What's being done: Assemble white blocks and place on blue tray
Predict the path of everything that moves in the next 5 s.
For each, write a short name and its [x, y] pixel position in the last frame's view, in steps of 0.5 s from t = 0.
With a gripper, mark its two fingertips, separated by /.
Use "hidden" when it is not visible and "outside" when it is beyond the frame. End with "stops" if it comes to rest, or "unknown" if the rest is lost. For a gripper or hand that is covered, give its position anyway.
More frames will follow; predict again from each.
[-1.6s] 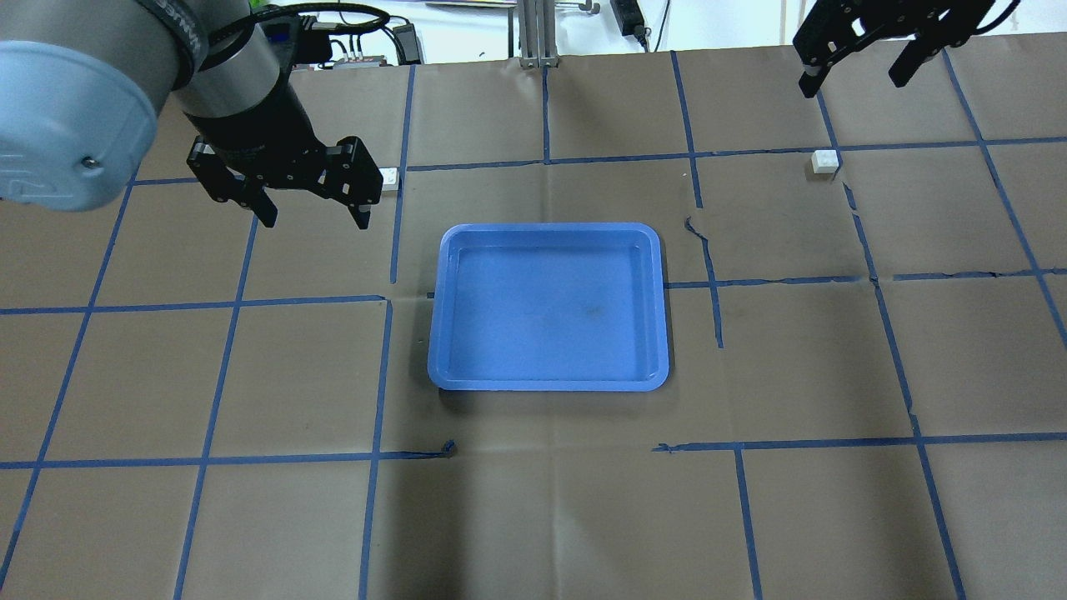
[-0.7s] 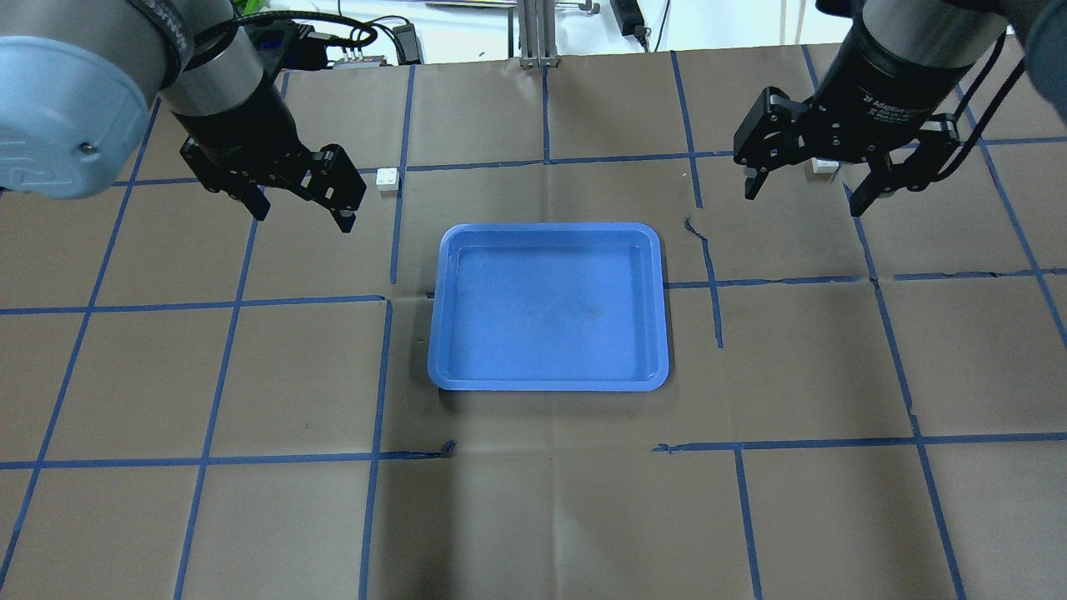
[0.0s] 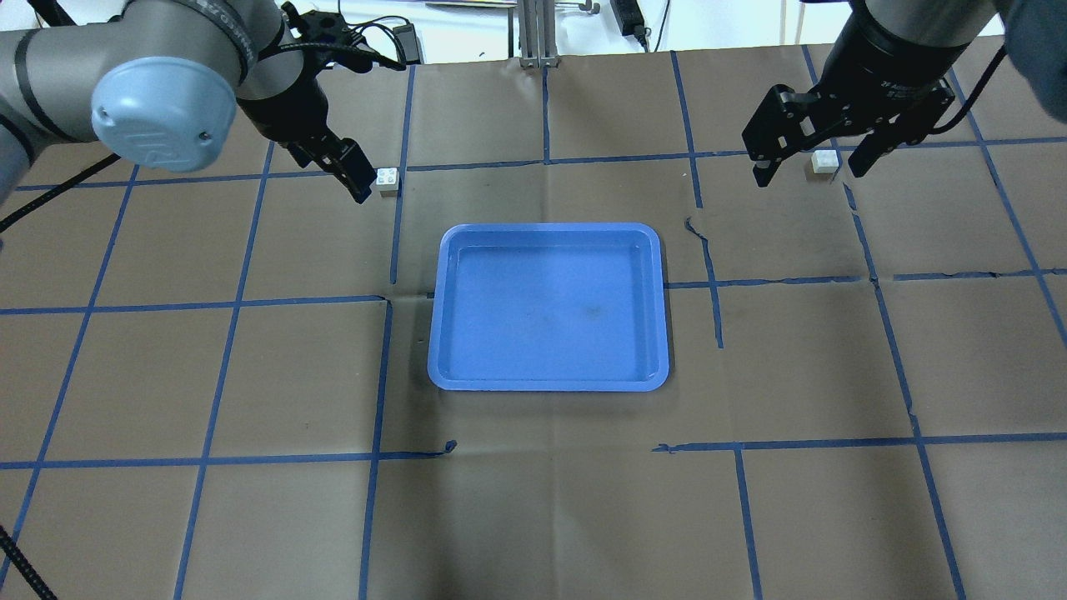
white block: [387, 178] [387, 178] [387, 178] [387, 178] [387, 178] [386, 173] [385, 167] [389, 165] [445, 206] [501, 247] [522, 288]
robot's left gripper: [309, 165]/[362, 197] [345, 154]/[373, 197] [371, 136]/[376, 186] [388, 139]/[382, 187] [388, 146]/[382, 191] [385, 157]/[379, 199] [387, 160]/[383, 189] [384, 155]/[382, 172] [431, 168]/[428, 187] [492, 235]/[489, 255] [527, 286]/[525, 306]
robot's right gripper: [762, 181]/[850, 175] [842, 169]/[899, 129] [902, 162]/[912, 101] [920, 131]/[904, 73] [901, 110]/[884, 58] [885, 127]/[873, 78] [861, 150]/[851, 103] [840, 171]/[830, 127] [833, 180]/[824, 140] [830, 177]/[823, 146] [827, 169]/[824, 152]

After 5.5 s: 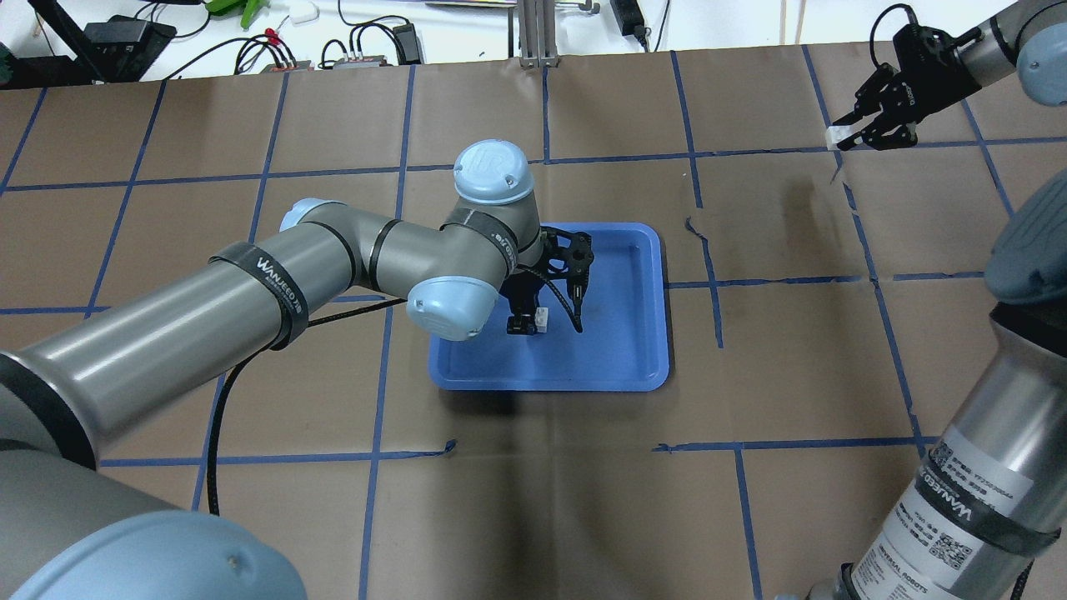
white block: [839, 137] [829, 135] [803, 157] [743, 191] [690, 218] [617, 259] [581, 286] [565, 299] [565, 305] stops
robot's left gripper: [533, 308]/[531, 328] [532, 293]/[529, 327] [486, 257]/[487, 310] [425, 215]/[444, 271] [357, 193]/[417, 236] [302, 192]/[382, 211] [276, 189]/[361, 200] stops
robot's right gripper: [839, 147]/[835, 130] [840, 137]/[835, 118] [809, 167]/[803, 147] [747, 202]/[741, 181] [674, 237]/[672, 216] [608, 274]/[610, 252] [573, 302]/[576, 279] [562, 309]/[564, 287] [562, 315]/[564, 294] [562, 320]/[564, 299] [562, 323]/[564, 302]

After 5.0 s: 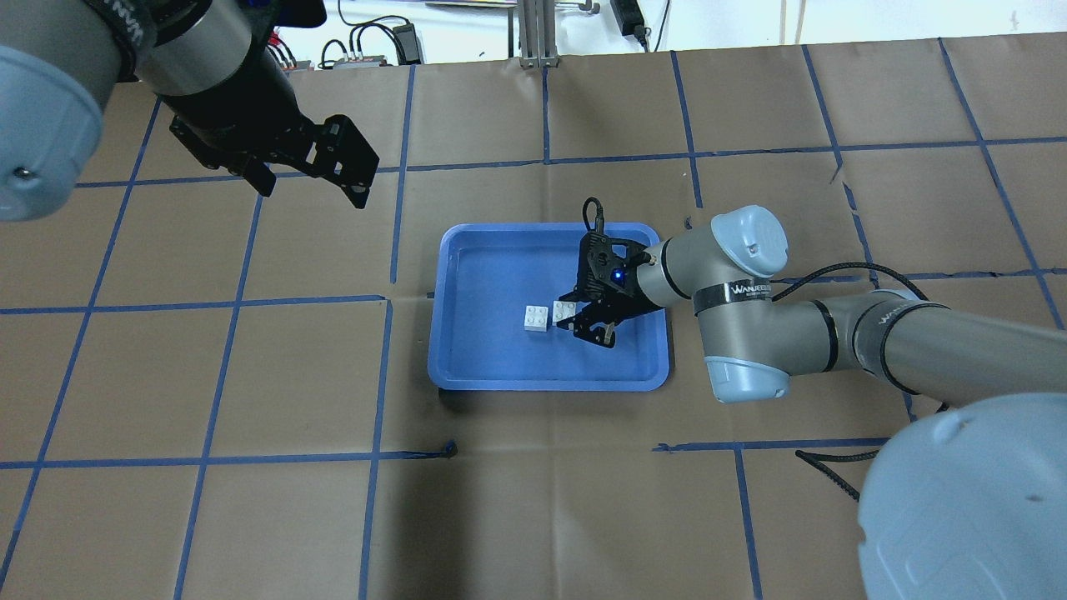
robot's left gripper: [277, 190]/[361, 199] [276, 190]/[361, 199] [274, 188]/[359, 198] [272, 188]/[357, 197] [272, 188]/[357, 197] [272, 187]/[357, 196] [271, 185]/[356, 194] [270, 184]/[355, 194] [270, 183]/[355, 193] [260, 184]/[346, 192] [254, 182]/[340, 188]
robot's right gripper: [562, 324]/[564, 302] [562, 328]/[564, 307] [560, 324]/[563, 303] [559, 325]/[561, 304] [555, 328]/[558, 307] [555, 329]/[557, 308] [555, 331]/[558, 307] [557, 343]/[564, 291] [558, 334]/[568, 281] [571, 305]/[584, 253] [606, 268]/[630, 221]

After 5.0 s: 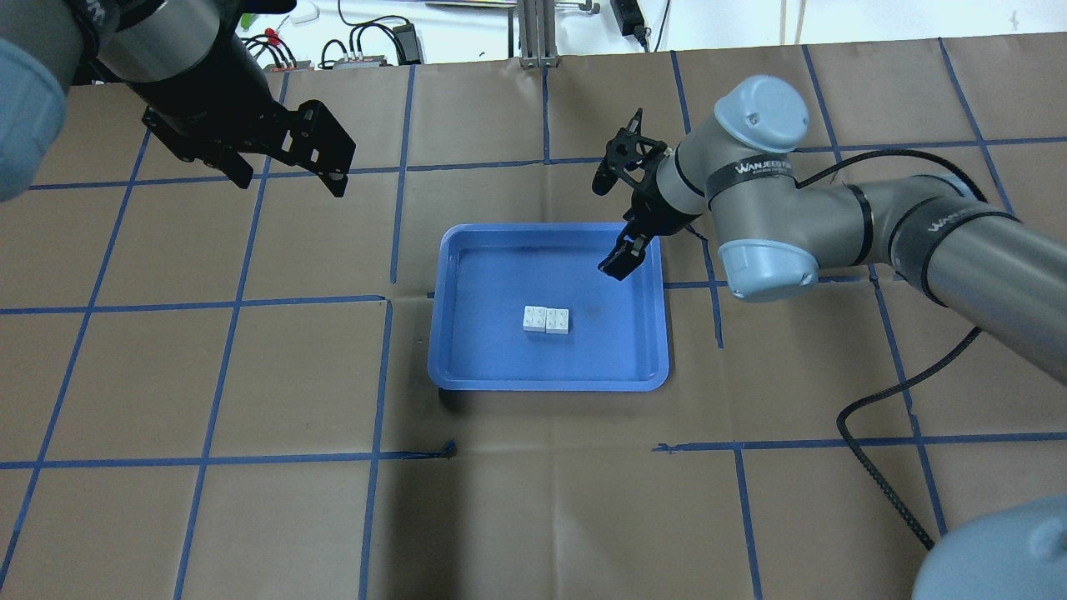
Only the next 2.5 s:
robot's left gripper: [254, 182]/[340, 188] [250, 178]/[337, 184] [249, 178]/[336, 183] [247, 178]/[334, 183] [246, 178]/[332, 183] [231, 174]/[319, 179]
robot's right gripper: [606, 267]/[631, 221] [658, 236]/[705, 205] [700, 211]/[769, 205] [724, 191]/[808, 198] [741, 194]/[832, 202] [740, 191]/[831, 200]

